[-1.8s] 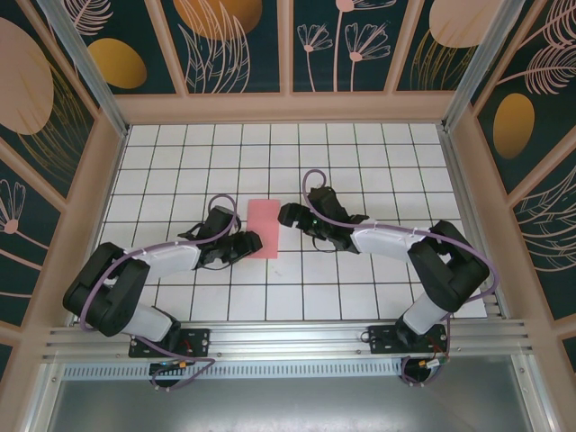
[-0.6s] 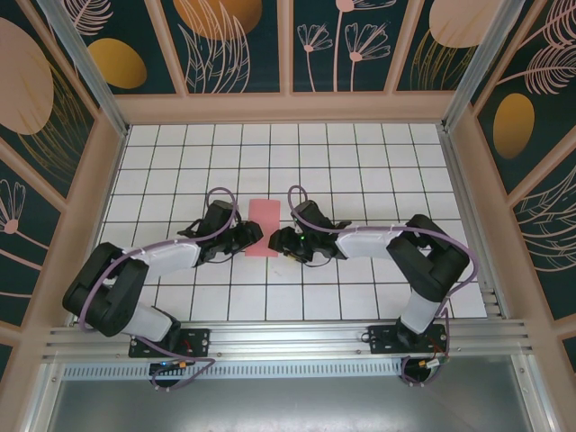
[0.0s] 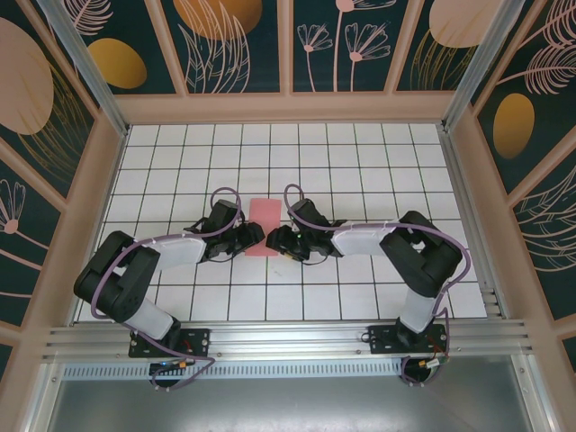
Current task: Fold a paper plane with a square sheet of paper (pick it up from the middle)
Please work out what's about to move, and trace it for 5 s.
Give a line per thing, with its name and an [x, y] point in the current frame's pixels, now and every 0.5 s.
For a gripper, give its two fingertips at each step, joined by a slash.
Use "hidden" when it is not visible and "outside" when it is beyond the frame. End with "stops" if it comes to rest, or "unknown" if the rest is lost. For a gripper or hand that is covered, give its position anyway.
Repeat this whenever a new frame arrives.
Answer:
robot's left gripper: [250, 242]/[261, 235] [251, 241]/[262, 235] [251, 241]/[262, 234] [258, 227]/[268, 222] [257, 231]/[266, 228] [257, 231]/[266, 227] [256, 220]/[265, 217] [255, 223]/[263, 220] stops
robot's right gripper: [268, 245]/[282, 252] [267, 249]/[277, 254] [274, 250]/[275, 251] [288, 250]/[288, 250] [286, 245]/[291, 247] [289, 244]/[291, 245] [291, 244]/[292, 244] [290, 243]/[290, 243] [274, 231]/[275, 231] [270, 232]/[270, 232] [268, 232]/[269, 232]

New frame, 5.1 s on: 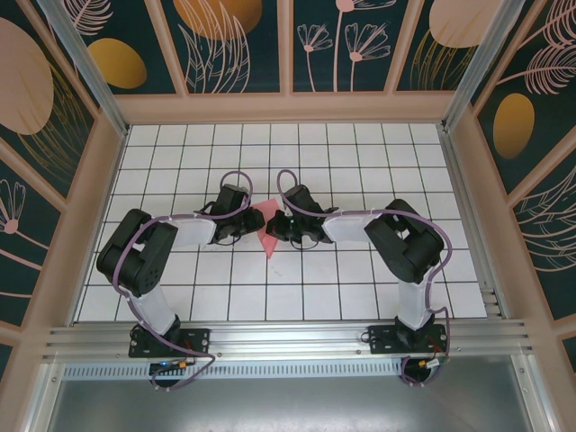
robot's left gripper: [256, 223]/[262, 221] [256, 223]/[262, 221] [256, 223]/[262, 221] [256, 223]/[262, 221] [255, 223]/[261, 221] [242, 219]/[250, 215] [243, 223]/[249, 220] [258, 227]/[259, 226] [259, 234]/[260, 234] stops

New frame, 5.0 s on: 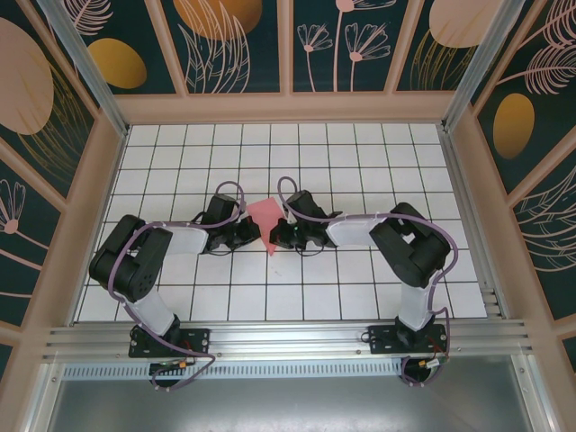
robot's left gripper: [260, 234]/[260, 234] [260, 234]/[260, 234] [260, 234]/[260, 234] [259, 234]/[260, 234] [259, 233]/[260, 233] [259, 233]/[260, 233] [258, 224]/[262, 223] [262, 228]/[267, 227] [262, 221]/[265, 220] [265, 236]/[267, 235] [264, 236]/[265, 235]
robot's right gripper: [271, 240]/[271, 240] [272, 246]/[272, 246] [273, 253]/[273, 253] stops

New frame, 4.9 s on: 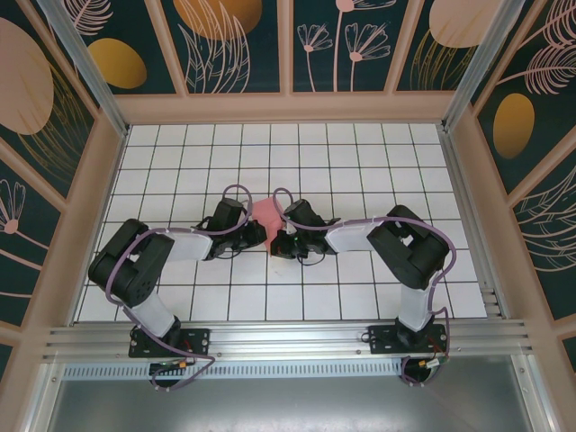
robot's right gripper: [272, 252]/[273, 252] [272, 252]/[273, 252] [273, 238]/[273, 238] [274, 236]/[274, 236] [274, 237]/[275, 238] [274, 238]/[274, 238] [274, 241]/[274, 241] [271, 248]/[271, 248] [266, 253]/[267, 253] [276, 228]/[276, 228] [275, 230]/[276, 230]

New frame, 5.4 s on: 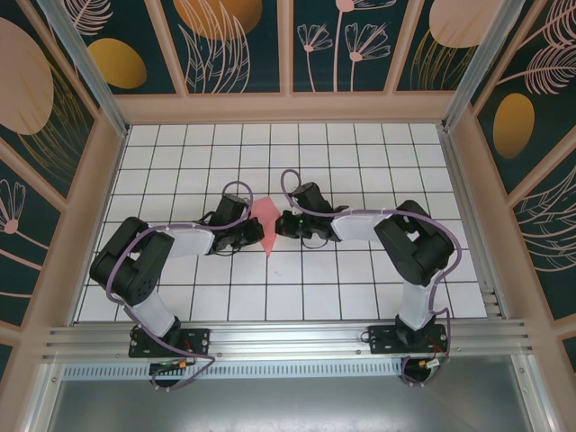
robot's left gripper: [261, 234]/[262, 233] [260, 233]/[262, 233] [260, 233]/[261, 233] [259, 232]/[261, 232] [265, 241]/[267, 240] [263, 247]/[265, 246] stops
robot's right gripper: [276, 229]/[277, 229] [271, 225]/[272, 226] [273, 228]/[274, 228] [274, 228]/[275, 228] [271, 232]/[271, 232] [270, 231]/[271, 231] [267, 227]/[268, 227] [270, 233]/[271, 233] [278, 222]/[278, 222] [283, 213]/[284, 213] [269, 231]/[270, 231]

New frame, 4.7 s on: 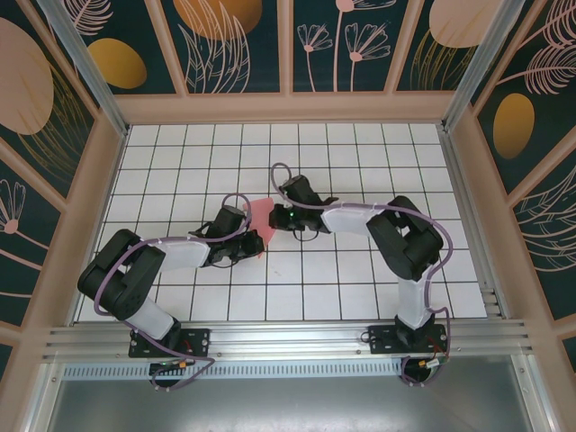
pink sheet of paper: [261, 222] [261, 222] [261, 222] [261, 222] [261, 221] [261, 221] [261, 221] [261, 221] [269, 214] [287, 204] [296, 219]
robot's left gripper: [261, 247]/[262, 246] [261, 247]/[262, 246] [261, 247]/[262, 246] [259, 230]/[266, 228] [252, 223]/[260, 221] [250, 226]/[256, 224] [250, 227]/[255, 226] [249, 229]/[254, 227] [245, 225]/[254, 222] [239, 212]/[263, 208] [252, 213]/[273, 219]
robot's right gripper: [272, 221]/[272, 221] [270, 228]/[271, 228] [288, 208]/[289, 208] [295, 213]/[310, 217] [284, 223]/[300, 229] [272, 222]/[283, 227] [267, 225]/[276, 228] [264, 225]/[271, 228] [271, 227]/[272, 227] [285, 208]/[286, 208] [299, 223]/[300, 223]

